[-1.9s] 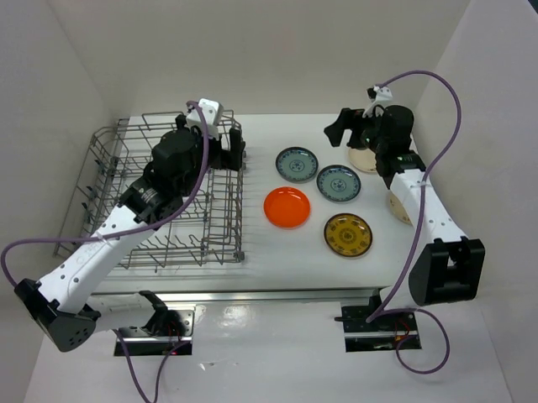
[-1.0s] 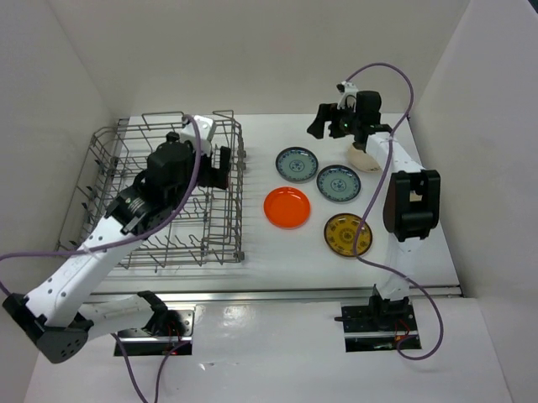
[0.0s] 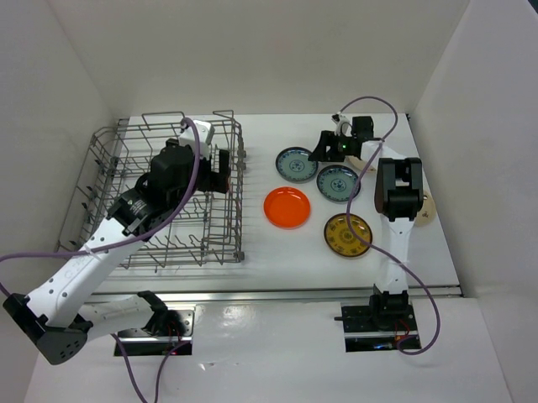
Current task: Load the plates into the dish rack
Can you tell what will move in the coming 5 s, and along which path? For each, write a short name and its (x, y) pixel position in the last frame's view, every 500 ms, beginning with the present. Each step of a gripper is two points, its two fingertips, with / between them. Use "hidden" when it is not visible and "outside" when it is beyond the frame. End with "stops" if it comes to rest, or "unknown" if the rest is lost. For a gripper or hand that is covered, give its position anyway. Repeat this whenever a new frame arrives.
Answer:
blue patterned plate: (297, 165) (294, 165) (302, 135) (301, 126) (292, 135) (283, 136) (170, 101) (117, 137) (99, 144) (99, 156) (104, 165)
robot's left gripper: (197, 161)/(229, 169) (196, 161)/(229, 169) (211, 149)/(242, 158) (245, 127)/(271, 141) (262, 128)/(279, 140) (270, 135)/(270, 135) (165, 101)/(165, 101) (101, 147)/(101, 147) (75, 142)/(75, 142) (88, 158)/(88, 158) (90, 167)/(90, 167)
robot's right gripper: (308, 159)/(320, 160) (310, 163)/(313, 164) (318, 148)/(318, 148) (325, 107)/(325, 107) (314, 122)/(314, 122) (303, 128)/(314, 119) (314, 134)/(336, 124) (307, 140)/(327, 133) (308, 140)/(328, 135) (312, 141)/(331, 138) (314, 140)/(334, 137)

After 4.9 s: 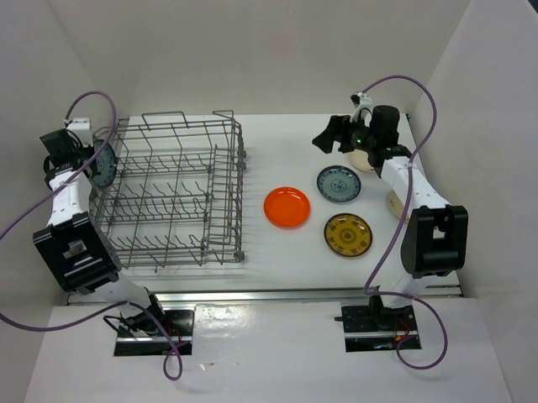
blue patterned plate: (103, 164) (112, 175) stops
blue patterned plate: (339, 183) (339, 183) (339, 183) (339, 183) (336, 183) (332, 183) (329, 178) (317, 158) (304, 140) (231, 128) (152, 113)
robot's left gripper: (89, 166)/(89, 166) (101, 179)/(101, 179) (90, 181)/(113, 178) (62, 142)/(95, 136) (103, 128)/(130, 124) (149, 141)/(172, 141) (207, 146)/(224, 149) (260, 128)/(270, 133) (282, 137)/(289, 140) (279, 133)/(279, 133) (126, 93)/(126, 93)
robot's right gripper: (314, 140)/(334, 137) (329, 140)/(350, 142) (334, 151)/(355, 155) (348, 168)/(371, 175) (350, 186)/(370, 195) (349, 188)/(356, 193) (352, 179)/(352, 179) (350, 128)/(350, 128) (328, 133)/(328, 133) (316, 137)/(334, 134) (324, 137)/(347, 132)

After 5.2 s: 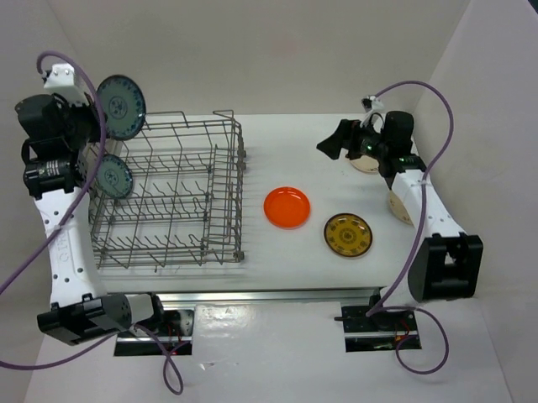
blue patterned plate: (119, 107) (108, 157) (111, 159) (119, 172) (124, 174) stops
orange plate: (287, 207) (287, 207) (287, 207) (287, 207) (287, 207) (287, 207) (287, 207) (285, 208) (282, 199) (286, 129) (279, 134)
robot's left gripper: (103, 114)/(103, 114) (87, 157)/(87, 157) (95, 161)/(95, 161) (108, 175)/(108, 175) (113, 176)/(113, 176) (93, 166)/(123, 162) (98, 141)/(130, 138) (132, 144)/(158, 143) (163, 142)/(185, 145) (233, 135)/(247, 143) (257, 133)/(271, 141)
robot's right gripper: (318, 145)/(337, 143) (313, 153)/(330, 152) (312, 161)/(329, 161) (311, 162)/(329, 164) (312, 163)/(330, 165) (311, 179)/(329, 181) (300, 199)/(316, 202) (296, 202)/(304, 204) (301, 196)/(301, 196) (310, 123)/(310, 123) (301, 127)/(301, 127)

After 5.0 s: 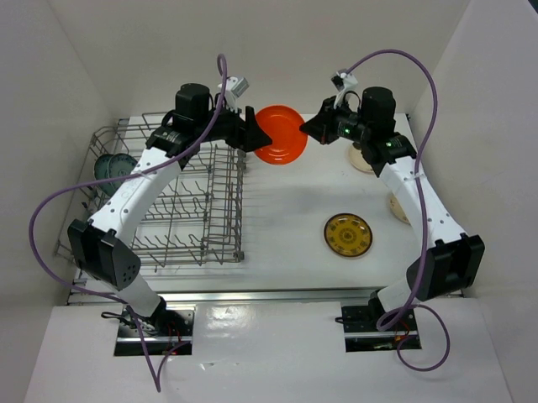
orange plate: (279, 134) (282, 137) (279, 140) (242, 118) (126, 120) (116, 151) (121, 163) (133, 170) (139, 173) stops
robot's left gripper: (257, 133)/(271, 140) (242, 127)/(259, 137) (259, 147)/(259, 147) (216, 118)/(216, 118) (110, 142)/(110, 142) (102, 170)/(102, 170) (104, 175)/(104, 175) (125, 182)/(125, 182) (129, 183)/(129, 183) (122, 191)/(144, 187) (123, 149)/(154, 145)
robot's right gripper: (301, 127)/(301, 127) (304, 127)/(304, 127) (302, 135)/(304, 133) (291, 144)/(311, 134) (305, 173)/(329, 172) (305, 190)/(330, 191) (308, 191)/(332, 192) (311, 191)/(334, 194) (310, 188)/(333, 191) (310, 188)/(333, 191) (337, 178)/(361, 185)

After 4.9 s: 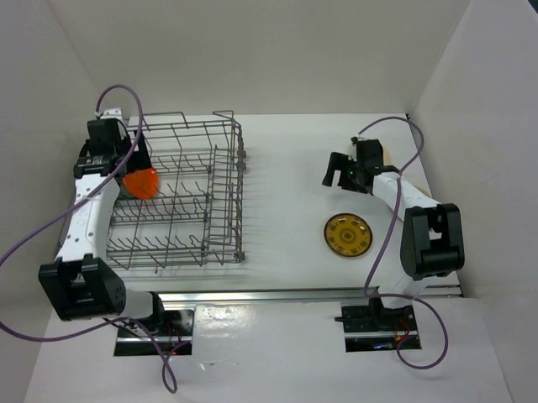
yellow patterned plate: (348, 235) (348, 235) (346, 233) (343, 233) (330, 228) (321, 197) (293, 158) (282, 159) (247, 132) (157, 107) (130, 149)
robot's left gripper: (115, 167)/(144, 161) (174, 136)/(201, 139) (184, 142)/(209, 145) (184, 143)/(210, 147) (189, 142)/(214, 147) (217, 138)/(234, 145) (257, 153)/(269, 157) (270, 150)/(270, 150) (258, 124)/(258, 124) (132, 111)/(132, 111) (114, 150)/(114, 150)
robot's right gripper: (324, 182)/(349, 188) (353, 202)/(376, 216) (351, 219)/(373, 236) (350, 224)/(370, 243) (349, 235)/(351, 238) (341, 207)/(341, 207) (317, 157)/(317, 157) (305, 158)/(305, 158) (300, 149)/(321, 149) (317, 154)/(341, 158) (327, 163)/(349, 171)

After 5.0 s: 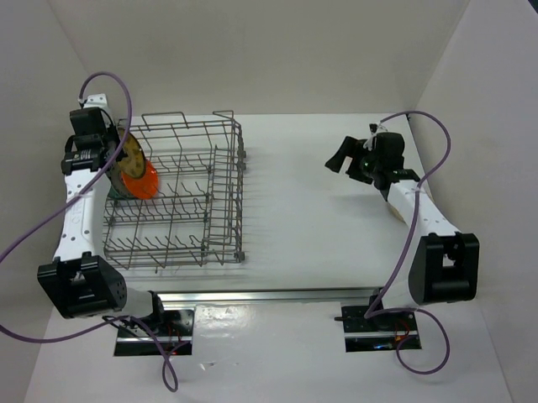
yellow patterned plate: (128, 153) (136, 163) (147, 175) (149, 176) stops
cream plate with dark patch: (369, 156) (369, 156) (369, 156) (369, 156) (369, 156) (369, 156) (368, 155) (364, 154) (350, 155) (326, 135) (307, 143)
robot's left gripper: (113, 150)/(113, 150) (123, 158)/(123, 158) (137, 171)/(137, 171) (138, 169)/(143, 169) (130, 162)/(153, 161) (154, 123)/(182, 130) (173, 139)/(197, 146) (177, 142)/(200, 147) (218, 142)/(234, 148) (271, 137)/(281, 141) (281, 144)/(289, 146)
robot's right gripper: (327, 164)/(349, 172) (324, 170)/(345, 179) (327, 172)/(347, 182) (326, 173)/(346, 183) (334, 172)/(355, 183) (363, 161)/(382, 175) (370, 164)/(387, 177) (378, 161)/(381, 164) (370, 156)/(370, 156) (351, 128)/(352, 128) (329, 135)/(329, 135)

